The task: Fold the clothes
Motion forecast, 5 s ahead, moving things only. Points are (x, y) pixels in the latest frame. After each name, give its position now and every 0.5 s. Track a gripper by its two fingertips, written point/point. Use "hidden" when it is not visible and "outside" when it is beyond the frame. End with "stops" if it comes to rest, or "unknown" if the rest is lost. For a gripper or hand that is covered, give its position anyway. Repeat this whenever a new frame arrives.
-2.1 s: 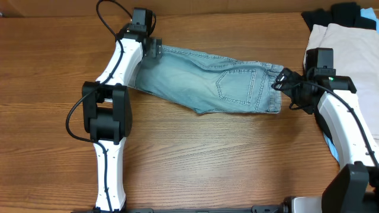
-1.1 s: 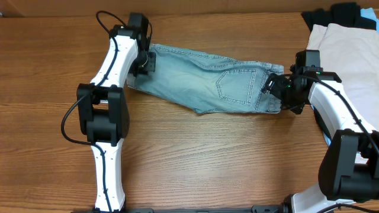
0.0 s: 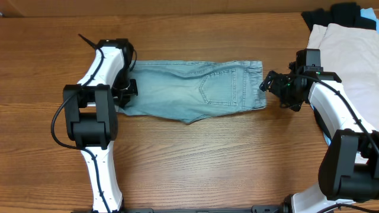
light blue denim shorts: (190, 90) (185, 91) (181, 91) (187, 92) (214, 93) (222, 92) (225, 91) (222, 90) (206, 90) (194, 91) (190, 92)
robot's left gripper: (123, 106)/(123, 106) (111, 85)/(124, 84) (121, 51)/(136, 46) (122, 51)/(136, 47) (125, 57)/(138, 54) (139, 67)/(149, 66) (156, 85)/(158, 85) (158, 92)/(158, 92) (159, 92)/(159, 92) (159, 92)/(159, 92) (157, 93)/(166, 89)
robot's right gripper: (261, 87)/(283, 100) (244, 88)/(266, 96) (241, 89)/(256, 94) (250, 95)/(251, 96) (280, 84)/(281, 84) (288, 79)/(290, 80) (289, 78)/(290, 79) (285, 78)/(287, 79) (242, 68)/(243, 68) (194, 74)/(195, 74) (167, 84)/(182, 84)

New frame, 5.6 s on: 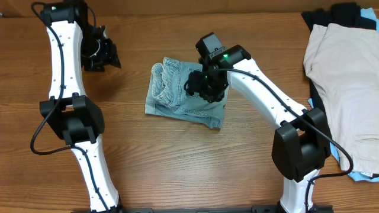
light blue denim shorts: (185, 93) (190, 93) (195, 90) (201, 85) (200, 85) (197, 87) (196, 88) (197, 88) (151, 63) (91, 57) (76, 55)
robot's left gripper: (107, 71)/(121, 67) (109, 64)/(127, 60) (131, 65)/(153, 62) (161, 88)/(186, 84) (160, 93)/(182, 89) (141, 81)/(166, 78) (146, 89)/(170, 85) (161, 89)/(170, 87) (131, 73)/(132, 72) (60, 81)/(60, 78) (53, 75)/(54, 73)
robot's right gripper: (188, 94)/(204, 97) (203, 116)/(219, 117) (219, 92)/(239, 95) (219, 86)/(243, 92) (219, 84)/(244, 91) (218, 83)/(243, 90) (218, 83)/(243, 89) stops

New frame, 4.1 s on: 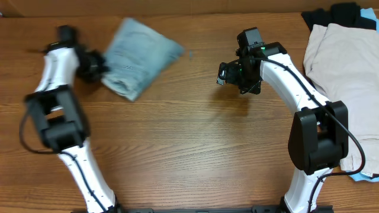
light blue denim shorts: (140, 57) (79, 57) (75, 54) (71, 52) stops
robot's left gripper: (103, 73)/(104, 71) (58, 79)/(58, 77) (53, 75)/(53, 73) (47, 83)/(52, 59) (20, 59)/(28, 30) (54, 20)/outside stops
robot's right gripper: (219, 82)/(244, 88) (219, 81)/(244, 87) (219, 80)/(243, 86) (218, 80)/(243, 86) (228, 54)/(257, 58) (292, 78)/(335, 80) (302, 79)/(346, 83) (286, 98)/(318, 104) (276, 117)/(303, 121) (273, 120)/(299, 124) (272, 121)/(299, 124)

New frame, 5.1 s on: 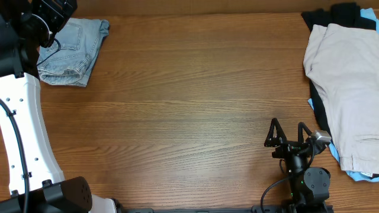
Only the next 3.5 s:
robot's left gripper: (55, 20)/outside (83, 32)/(114, 13) (65, 106)/(92, 87) (79, 126)/(110, 116) (96, 126)/(128, 124) stops

